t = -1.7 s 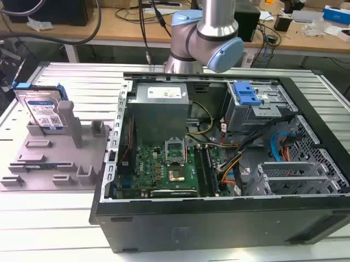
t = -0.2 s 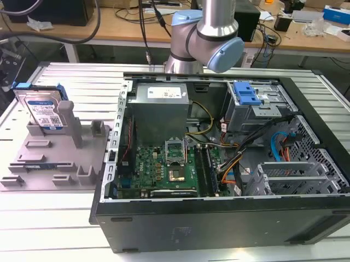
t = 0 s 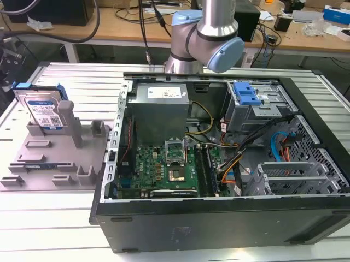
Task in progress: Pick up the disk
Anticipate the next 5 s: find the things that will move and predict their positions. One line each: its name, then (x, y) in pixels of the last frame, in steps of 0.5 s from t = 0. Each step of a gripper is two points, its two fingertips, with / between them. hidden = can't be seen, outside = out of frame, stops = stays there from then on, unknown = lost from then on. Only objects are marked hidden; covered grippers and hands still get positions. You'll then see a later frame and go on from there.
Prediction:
black two-finger gripper: (10, 102)/(0, 104) (14, 101)/(0, 104) (18, 101)/(0, 104) (21, 100)/(0, 104) (21, 99)/(0, 104) (21, 98)/(0, 106) (20, 97)/(0, 107) (20, 97)/(0, 109) (20, 96)/(0, 110) (20, 96)/(1, 111) (19, 96)/(3, 111)

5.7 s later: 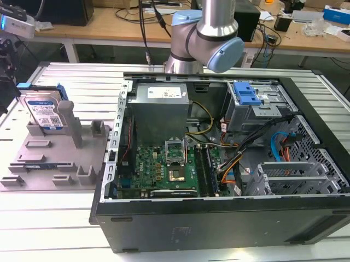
black two-finger gripper: (19, 96)/(5, 112) (23, 90)/(10, 104) (26, 83)/(14, 97) (30, 76)/(19, 88) (29, 76)/(19, 88) (29, 76)/(18, 88) (28, 76)/(17, 88) (28, 77)/(17, 89) (29, 80)/(19, 91) (31, 82)/(21, 94) (32, 84)/(22, 96)

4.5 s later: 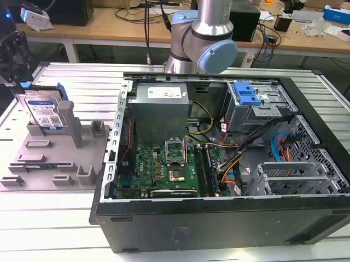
black two-finger gripper: (31, 82)/(21, 94) (32, 84)/(22, 96) (33, 86)/(23, 98) (34, 88)/(24, 99) (34, 90)/(25, 101) (35, 91)/(25, 103) (34, 94)/(27, 103) (32, 97)/(28, 103) stops

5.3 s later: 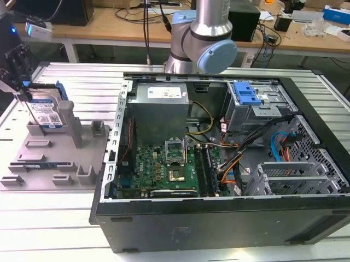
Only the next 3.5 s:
hard disk in blue caddy: (45, 108) (41, 97) (36, 86) (31, 76) (27, 66) (23, 57) (20, 49) (16, 40)
black two-finger gripper: (31, 95)/(27, 101) (24, 82)/(20, 88) (18, 69)/(14, 75) (11, 56)/(7, 62) (7, 49)/(3, 54) outside outside outside

